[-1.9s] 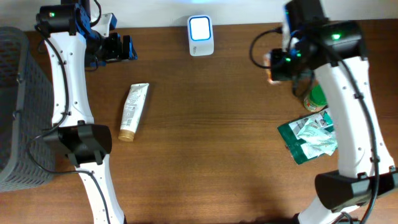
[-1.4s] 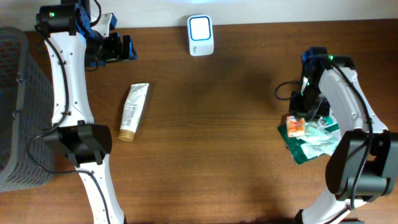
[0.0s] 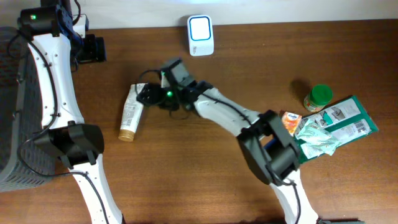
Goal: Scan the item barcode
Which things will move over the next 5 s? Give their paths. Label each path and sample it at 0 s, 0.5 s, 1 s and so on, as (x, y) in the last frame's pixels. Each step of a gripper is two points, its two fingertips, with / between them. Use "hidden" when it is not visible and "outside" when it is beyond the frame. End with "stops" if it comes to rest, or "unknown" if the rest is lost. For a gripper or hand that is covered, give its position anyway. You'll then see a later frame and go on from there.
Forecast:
white tube with gold cap: (134, 112) (153, 116) (174, 120) (187, 122) (188, 122) (195, 117) (200, 106) (201, 105) (207, 110) (213, 113) (205, 113)
robot's left gripper: (77, 63)/(105, 58) (79, 65)/(107, 61) (89, 74)/(114, 69) (97, 71)/(125, 67) (97, 71)/(126, 67) (96, 71)/(126, 67) (96, 69)/(126, 65) (99, 69)/(128, 65) (99, 69)/(128, 65) (99, 75)/(128, 70) (102, 73)/(130, 68)
robot's right gripper: (138, 99)/(155, 102) (132, 113)/(140, 115) (166, 116)/(166, 116) (196, 118)/(205, 117) (163, 122)/(172, 118) (203, 133)/(213, 130) (215, 97)/(225, 96) (200, 106)/(214, 110) (202, 118)/(203, 118) (215, 114)/(225, 111) (205, 124)/(207, 124)

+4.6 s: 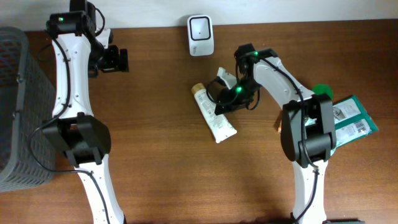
white tube with gold cap: (213, 113) (205, 112) (206, 88) (208, 52) (210, 15) (215, 35) (213, 42) (240, 83) (271, 117) (280, 121) (280, 121)
robot's right gripper: (216, 114)/(225, 111) (205, 123)/(206, 123) (207, 101)/(208, 101) (206, 70)/(206, 70) (219, 34)/(219, 33) (224, 42)/(224, 41) (219, 48)/(219, 48) (239, 96)/(239, 96) (266, 125)/(274, 126) (283, 89)/(322, 93) (330, 125)/(379, 131)

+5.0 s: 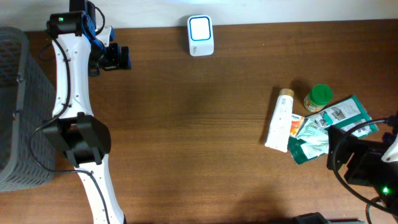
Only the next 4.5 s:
robot's left gripper: (102, 72)/(131, 67) (102, 72)/(131, 67) (102, 72)/(131, 67) (102, 72)/(131, 67) (91, 71)/(123, 66) (70, 121)/(110, 117) (84, 141)/(121, 136) (90, 144)/(125, 141) stops
robot's right gripper: (330, 125)/(379, 131) (292, 117)/(330, 113) (275, 137)/(308, 131) stops

